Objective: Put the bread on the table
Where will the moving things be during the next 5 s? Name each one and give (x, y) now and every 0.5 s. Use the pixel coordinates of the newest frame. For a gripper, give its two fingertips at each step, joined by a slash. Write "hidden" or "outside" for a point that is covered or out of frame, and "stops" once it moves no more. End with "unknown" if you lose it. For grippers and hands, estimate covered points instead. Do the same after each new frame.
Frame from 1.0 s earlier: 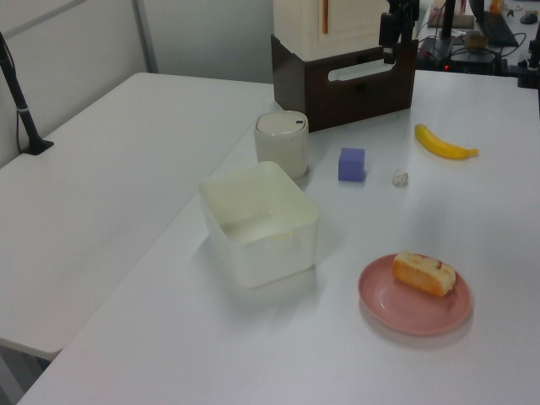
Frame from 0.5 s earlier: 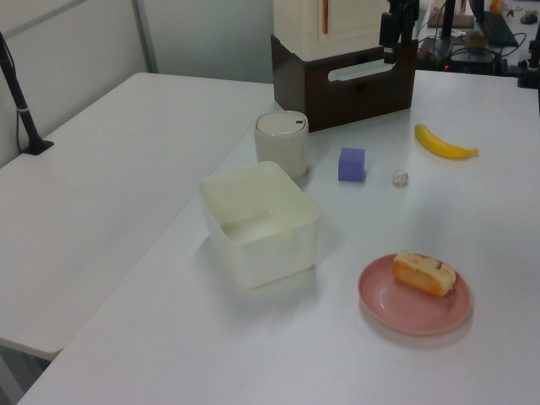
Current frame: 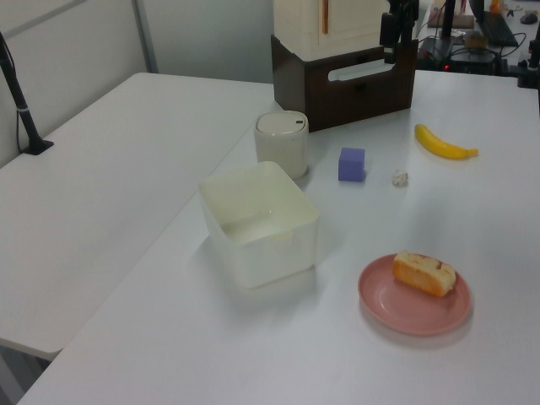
golden bread piece: (424, 273) (424, 273) (424, 273) (424, 273) (424, 273) (424, 273) (424, 273) (423, 272) (420, 256) (416, 229) (411, 199)
gripper: (406, 46)/(391, 63) (406, 46)/(391, 64) (406, 50)/(393, 67) (409, 84)/(399, 104) (417, 149)/(403, 175) (429, 198)/(421, 230) (428, 245)/(422, 281) (424, 252)/(418, 283) (415, 261)/(414, 267) (416, 231)/(416, 235) (408, 191)/(407, 194)

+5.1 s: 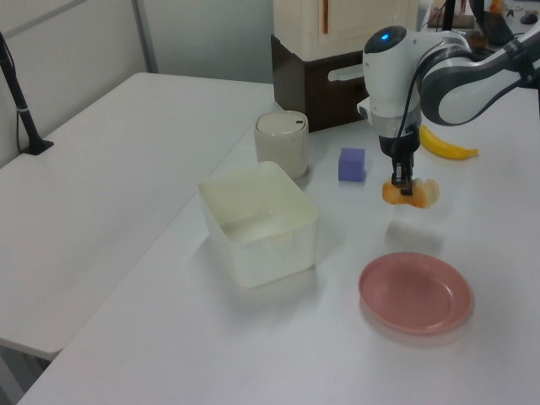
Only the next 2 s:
golden bread piece: (410, 192) (400, 208) stops
gripper: (408, 190)/(408, 193) (395, 150)/(387, 172) (399, 77)/(383, 95) (400, 52)/(381, 66) (403, 48)/(384, 63)

